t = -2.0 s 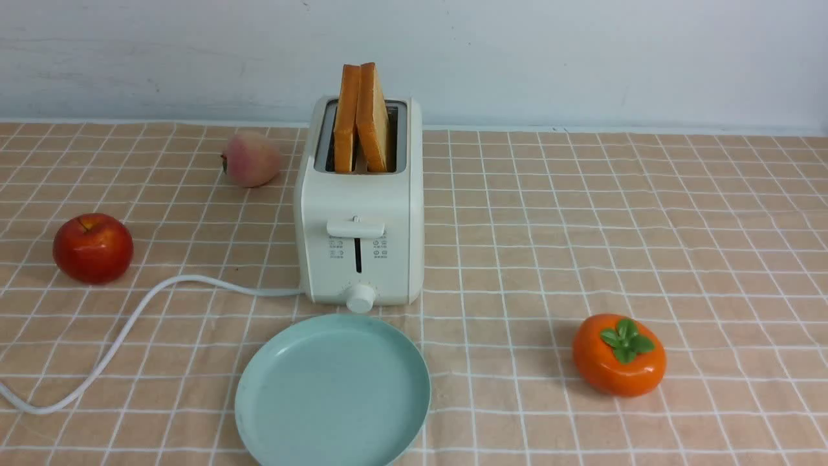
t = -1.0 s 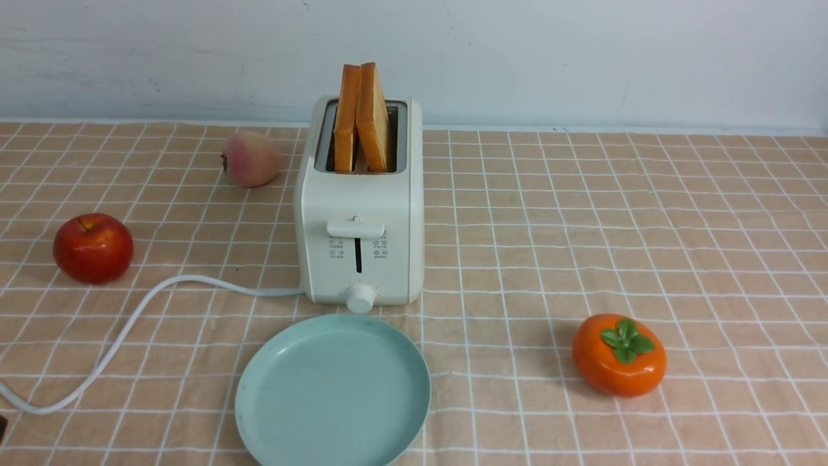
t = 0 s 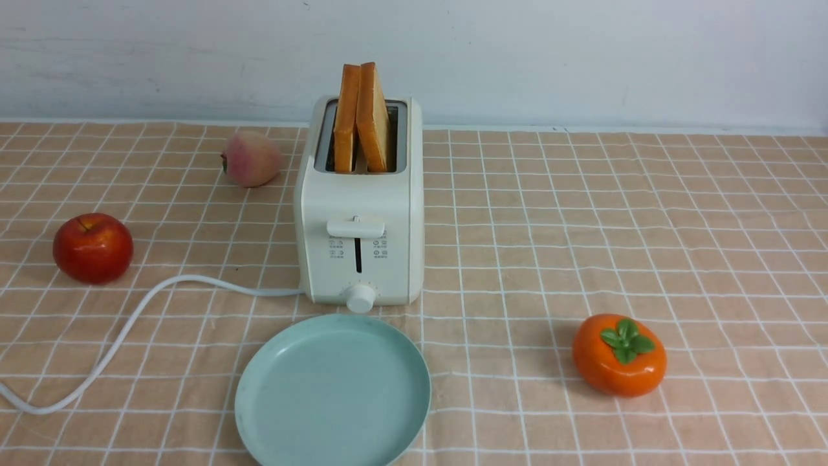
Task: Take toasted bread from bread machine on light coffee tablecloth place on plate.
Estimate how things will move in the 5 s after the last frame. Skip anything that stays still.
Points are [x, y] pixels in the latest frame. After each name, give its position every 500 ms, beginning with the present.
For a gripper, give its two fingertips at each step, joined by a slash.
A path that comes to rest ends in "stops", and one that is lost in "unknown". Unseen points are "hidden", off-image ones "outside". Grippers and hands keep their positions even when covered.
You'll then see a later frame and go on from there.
slice of toast: [345, 123] [345, 123] [345, 123] [345, 123] [346, 123] [346, 118] [329, 93] [285, 54] [293, 258] [363, 341] [359, 352]
robot's left gripper: outside outside outside [194, 250]/[194, 250] [317, 127]/[330, 126] [311, 129]/[360, 123] [323, 145]/[342, 144] [252, 32]/[259, 32] [264, 305]/[270, 303] [338, 357]/[343, 355] [300, 374]/[341, 370]
robot's right gripper: outside outside outside [826, 429]/[827, 429] [787, 463]/[787, 463] [781, 440]/[782, 440] [779, 435]/[781, 435] [778, 428]/[781, 428] [778, 425]/[781, 425] [771, 421]/[775, 422] [765, 395]/[769, 396]

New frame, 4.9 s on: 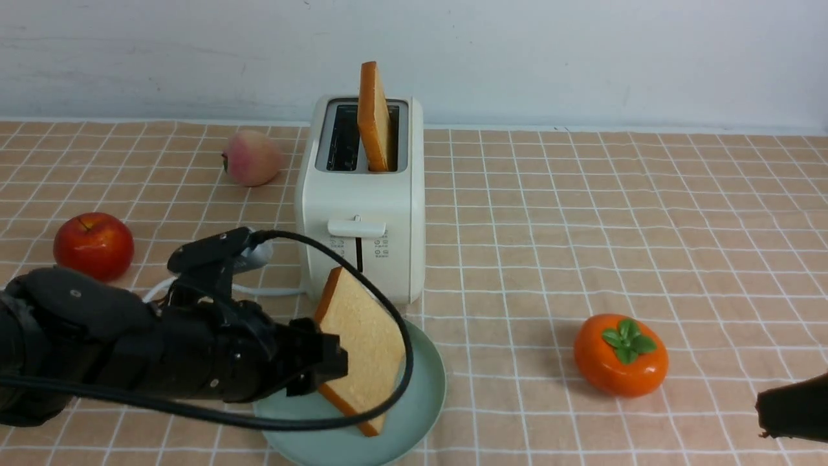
slice of toast: [360, 349] [355, 363] [351, 377] [347, 391] stops
slice of toast: [373, 122] [374, 122] [375, 122] [376, 122] hidden [420, 337] [369, 338] [341, 352] [350, 377] [353, 387] [353, 387]
robot's left gripper: [309, 367]/[348, 361] [123, 445]/[127, 445] outside outside outside outside outside outside outside outside outside
robot's right gripper: [760, 413]/[765, 413] [752, 226]/[756, 228] [454, 150]/[464, 148] [347, 124]/[401, 115] outside [525, 34]/[540, 32] [369, 311]/[380, 311] [355, 331]/[369, 335] [503, 251]/[545, 256] outside outside

